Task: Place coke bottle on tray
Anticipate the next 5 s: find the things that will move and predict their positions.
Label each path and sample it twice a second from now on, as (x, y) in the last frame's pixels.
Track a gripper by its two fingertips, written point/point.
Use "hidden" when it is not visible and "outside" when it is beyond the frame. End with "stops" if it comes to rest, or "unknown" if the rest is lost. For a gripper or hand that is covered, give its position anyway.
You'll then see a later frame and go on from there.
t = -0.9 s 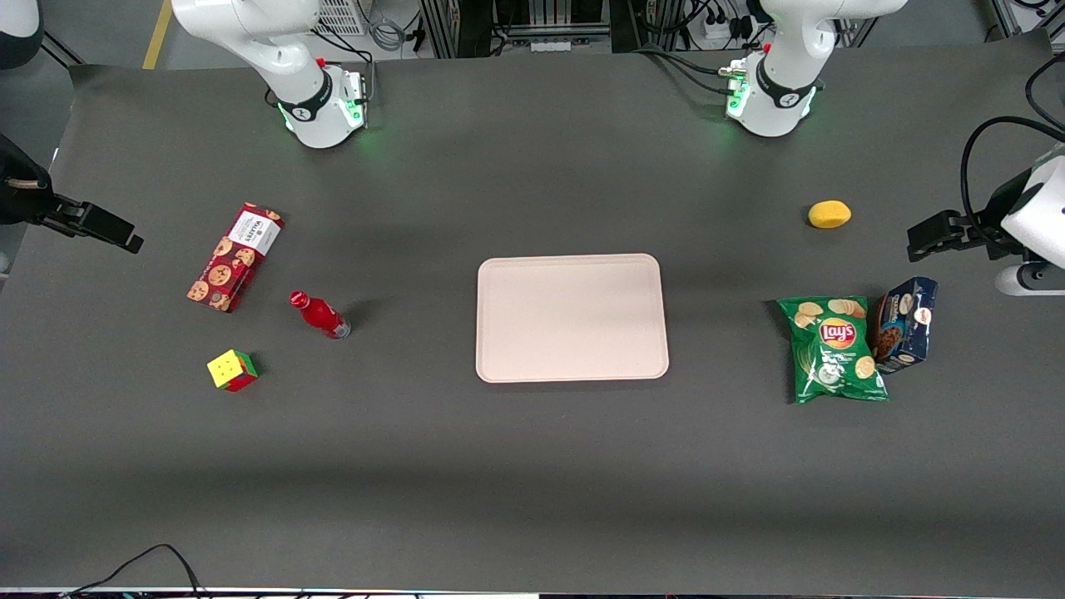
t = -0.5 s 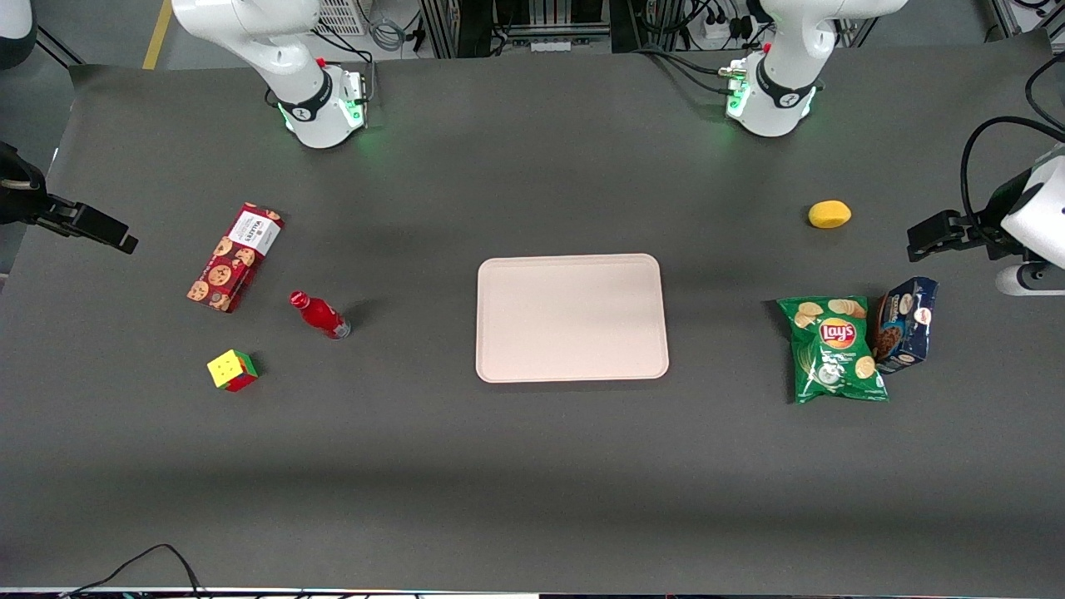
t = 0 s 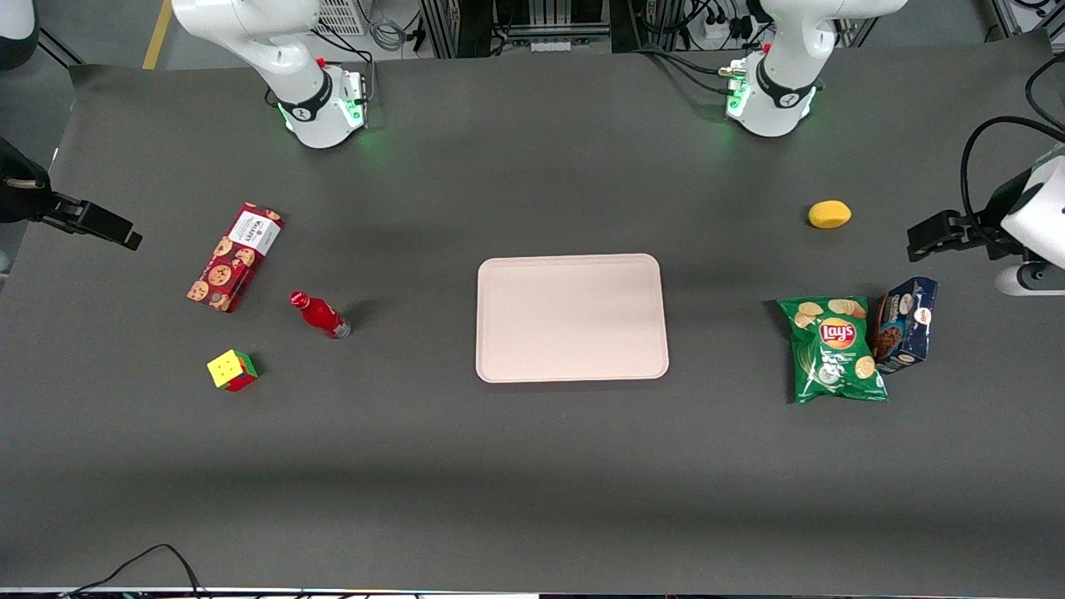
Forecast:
red coke bottle: (321, 316) (321, 316) (321, 316) (321, 316) (321, 316) (321, 316) (321, 316) (321, 316) (322, 316) (332, 303) (342, 291)
gripper: (78, 229)/(135, 245) (124, 226)/(188, 228) (165, 220)/(229, 217) (224, 275)/(280, 270) (260, 294)/(310, 285) (274, 303)/(321, 291) (281, 312)/(327, 299) (288, 314)/(324, 303) (298, 314)/(318, 308) (270, 314)/(293, 307) (263, 285)/(289, 277)

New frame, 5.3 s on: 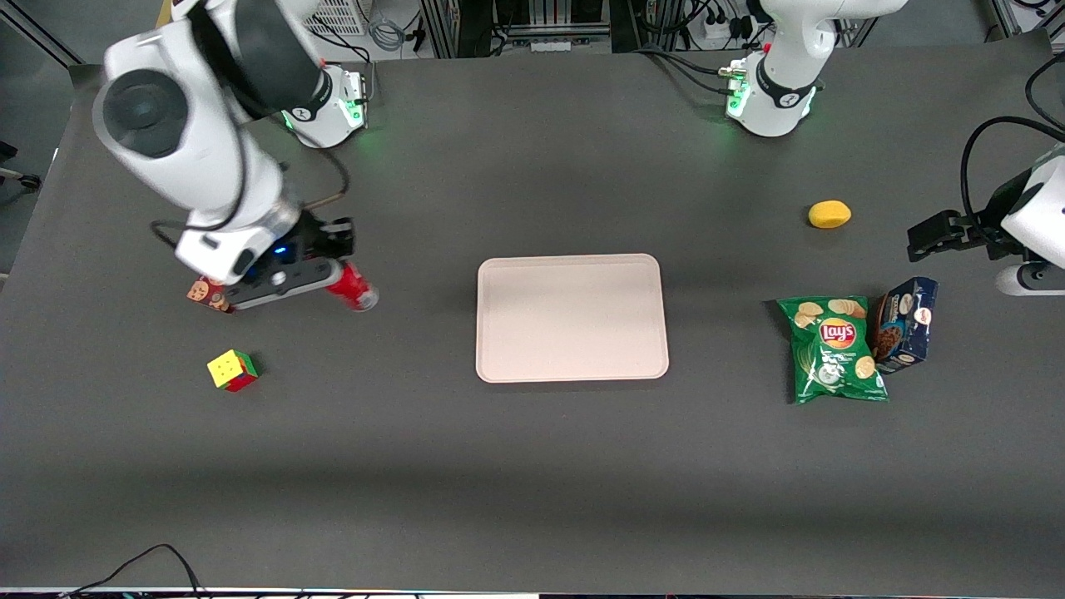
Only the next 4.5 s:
red coke bottle: (348, 285) (443, 274) (489, 305) (499, 320) stops
gripper: (320, 270)/(346, 263) (417, 247)/(443, 244) (472, 300)/(495, 297) (483, 317)/(505, 314) (485, 320)/(506, 318) (478, 321)/(514, 317) (472, 321)/(520, 316) (432, 291)/(489, 285) (247, 243)/(308, 242) (165, 252)/(225, 262)

